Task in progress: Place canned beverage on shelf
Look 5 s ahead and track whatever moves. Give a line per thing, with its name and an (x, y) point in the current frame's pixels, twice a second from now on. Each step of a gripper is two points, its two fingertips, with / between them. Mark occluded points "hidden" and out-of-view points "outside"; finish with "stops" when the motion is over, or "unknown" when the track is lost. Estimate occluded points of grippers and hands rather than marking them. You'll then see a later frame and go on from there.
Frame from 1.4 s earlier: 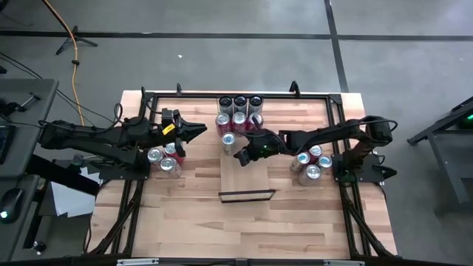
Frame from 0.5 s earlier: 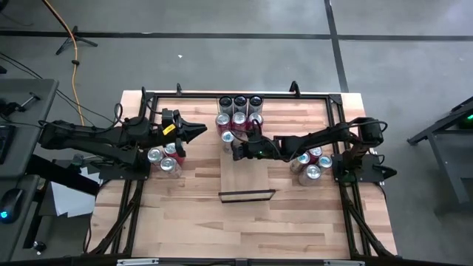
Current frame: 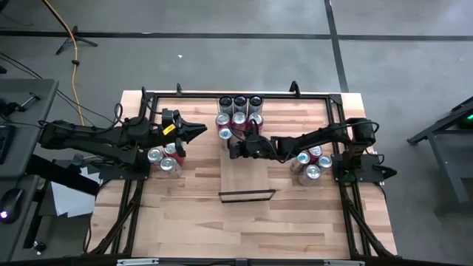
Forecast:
robot's right gripper: (228, 146)/(228, 146) (233, 149)/(233, 149) (230, 142)/(230, 142) (228, 148)/(228, 148) (226, 144)/(226, 144) (232, 149)/(232, 149) (267, 133)/(267, 133) (281, 128)/(281, 128) stops

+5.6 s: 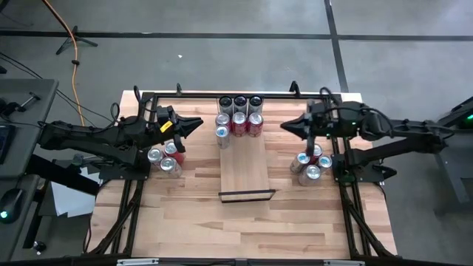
silver can with blue-marked lid: (299, 163) (299, 163) (299, 163) (299, 163) (299, 163) (299, 163) (299, 163) (299, 163) (286, 160) (270, 156) (256, 154)
robot's right gripper: (281, 125)/(281, 125) (275, 128)/(275, 128) (275, 126)/(275, 126) (275, 136)/(278, 124) (295, 154)/(307, 148) (296, 159)/(311, 152) (293, 163)/(308, 156) (296, 162)/(305, 157) (283, 147)/(292, 141) (255, 154)/(260, 144) (254, 157)/(259, 147)

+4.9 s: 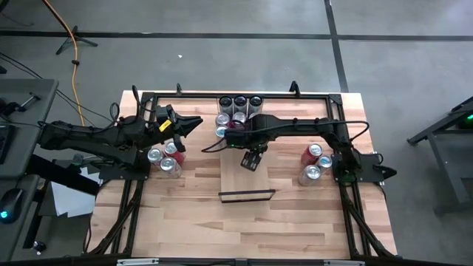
robot's right gripper: (254, 157)/(259, 147) (252, 158)/(258, 146) (252, 158)/(258, 146) (251, 158)/(257, 145) (248, 150)/(254, 133) (274, 153)/(278, 135) (272, 159)/(278, 149) (271, 159)/(272, 159) (264, 161)/(264, 161) (255, 158)/(255, 158) (250, 159)/(250, 159)

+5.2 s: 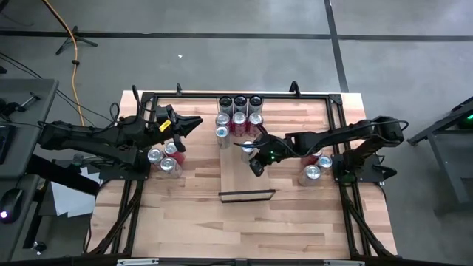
silver can with blue-marked lid: (248, 152) (248, 152) (245, 149) (240, 144) (236, 139) stops
robot's right gripper: (250, 162)/(250, 162) (254, 160)/(254, 160) (250, 149)/(250, 149) (245, 143)/(245, 143) (241, 143)/(241, 143) (241, 140)/(241, 140) (244, 145)/(244, 145) (267, 125)/(267, 125) (266, 119)/(266, 119) (266, 121)/(267, 120) (283, 143)/(289, 128)

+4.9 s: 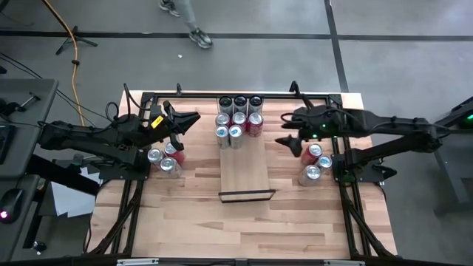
silver can with blue-marked lid: (321, 166) (321, 166) (321, 166) (321, 164) (320, 161) (306, 158) (280, 155) (258, 154) (256, 154) (255, 152) (255, 149)
robot's right gripper: (276, 139)/(281, 127) (314, 153)/(332, 148) (312, 162)/(331, 161) (315, 162)/(332, 163) (323, 161)/(334, 160) (315, 153)/(325, 152) (275, 152)/(284, 146) (254, 156)/(261, 148) (255, 156)/(261, 148) (254, 154)/(262, 147) (254, 149)/(262, 143)

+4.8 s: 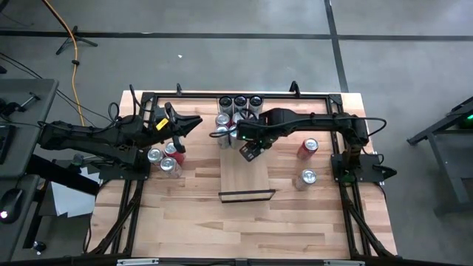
silver can with blue-marked lid: (255, 149) (254, 149) (254, 149) (254, 149) (254, 149) (254, 149) (255, 148) (253, 144) (251, 139) stops
robot's right gripper: (254, 150)/(262, 143) (253, 150)/(261, 143) (248, 152)/(260, 141) (255, 143)/(265, 130) (270, 145)/(280, 131) (263, 154)/(271, 149) (260, 160)/(260, 160) (257, 150)/(257, 150) (255, 142)/(255, 142) (261, 142)/(261, 142) (259, 136)/(259, 136)

